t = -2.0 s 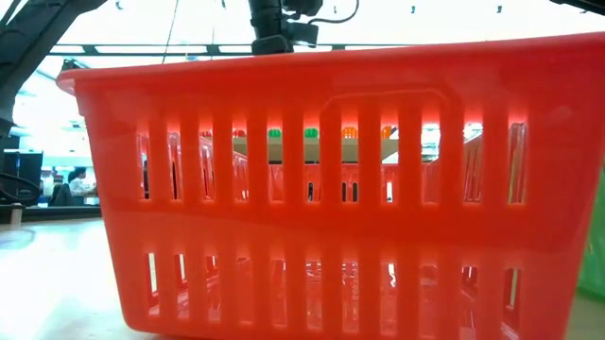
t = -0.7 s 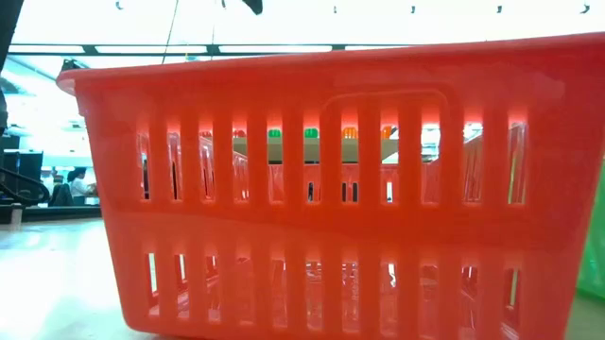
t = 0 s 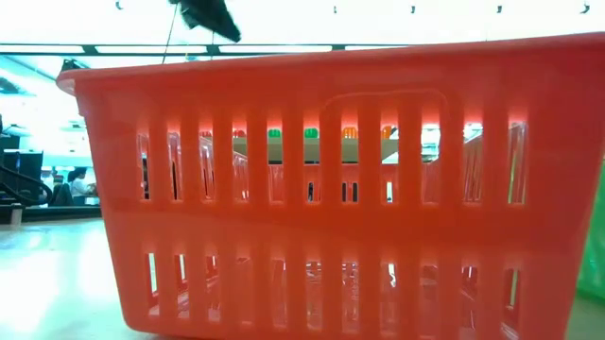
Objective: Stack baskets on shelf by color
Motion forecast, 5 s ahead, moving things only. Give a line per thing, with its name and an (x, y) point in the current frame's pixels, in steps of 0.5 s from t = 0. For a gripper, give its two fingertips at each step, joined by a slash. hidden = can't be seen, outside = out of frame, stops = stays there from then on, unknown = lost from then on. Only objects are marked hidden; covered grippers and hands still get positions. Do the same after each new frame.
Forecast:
red plastic basket: (336, 189) (351, 197) (367, 205) (331, 138) (294, 71) (258, 5) (249, 54) (247, 68) (245, 81) (244, 98) (243, 109)
robot's left gripper: (238, 40)/(237, 36) (200, 15)/(197, 8) outside outside outside outside outside outside outside outside outside
robot's right gripper: outside (276, 2)/(291, 121) (371, 181)/(368, 181) (348, 136)/(348, 136) outside outside (246, 34)/(246, 35) (238, 53)/(238, 53) (247, 61)/(248, 62) (241, 82)/(242, 82) (245, 89)/(246, 90)

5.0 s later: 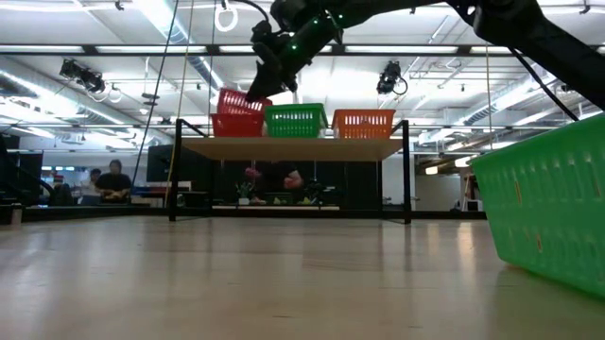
red plastic basket: (243, 109) (239, 125) (240, 126) (242, 126) (242, 126) (242, 126) (242, 126) (242, 126) (241, 124) (234, 119) (223, 115)
red plastic basket: (238, 127) (239, 127) (240, 127) (242, 127) (242, 127) (242, 127) (242, 127) (242, 127) (242, 127) (236, 124) (224, 121)
robot's right gripper: (245, 89)/(246, 90) (240, 86)/(244, 88) (244, 105)/(247, 106) (237, 103)/(239, 104) (234, 79)/(237, 78) (245, 92)/(247, 92) (245, 102)/(248, 102) (244, 102)/(248, 102) (244, 103)/(247, 105) (233, 95)/(233, 95) (232, 94)/(232, 94)

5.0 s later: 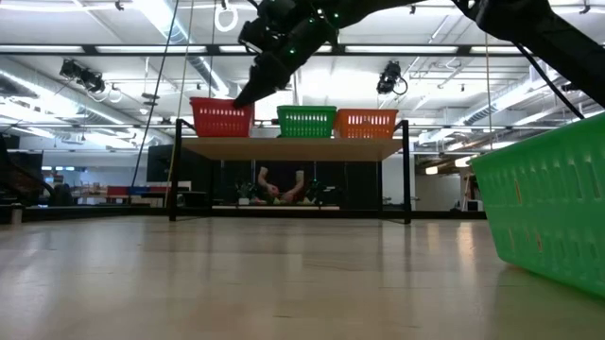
green plastic basket: (306, 123) (306, 123) (306, 123) (306, 123) (306, 123) (300, 123) (298, 124) (298, 124) (297, 123) (292, 122) (289, 121)
robot's right gripper: (232, 94)/(232, 94) (224, 85)/(225, 85) (234, 84)/(234, 84) (256, 94)/(257, 94) (251, 97)/(251, 97) (245, 91)/(245, 91) (254, 83)/(254, 83) (288, 104)/(288, 104) (275, 106)/(275, 106) (263, 98)/(263, 98) (267, 101)/(268, 101)

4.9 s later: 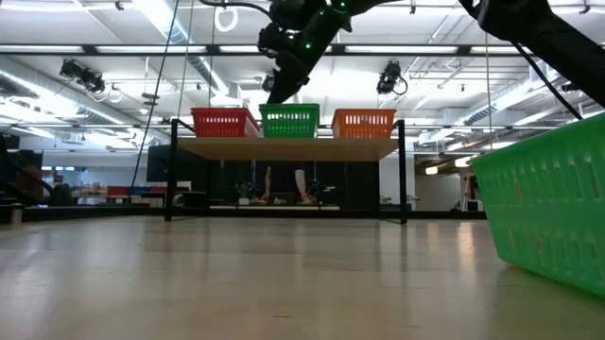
robot's right gripper: (265, 100)/(265, 100) (296, 68)/(296, 68) (347, 73)/(347, 75) (345, 39)/(345, 47) (467, 67)/(455, 77) outside outside outside outside outside outside

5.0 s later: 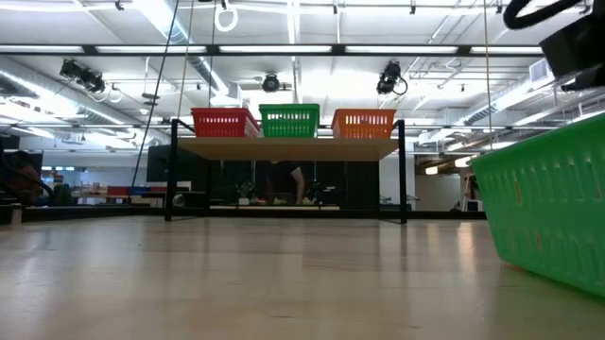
orange plastic basket: (558, 211) (442, 61) (378, 37) (367, 74) (363, 96) (362, 112) (363, 122) stops
robot's right gripper: outside (499, 40)/(498, 40) (404, 22)/(404, 22) (386, 61)/(386, 61) (381, 85)/(381, 85) (380, 93)/(379, 93) (381, 67)/(379, 72) (427, 51)/(417, 66) (531, 12)/(497, 54) outside outside

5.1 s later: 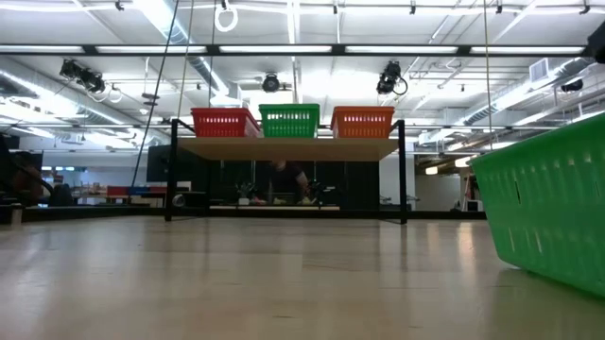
green plastic basket: (562, 203) (567, 204) (580, 200) (534, 193) (410, 68) (365, 40) (342, 41) (313, 63) (296, 81) (293, 103) (291, 117)
robot's right gripper: outside outside outside outside (443, 28)/(442, 29) outside (334, 26)/(334, 26) (309, 68)/(309, 68) (294, 84)/(294, 84) (294, 89)/(294, 90) (301, 75)/(302, 80)

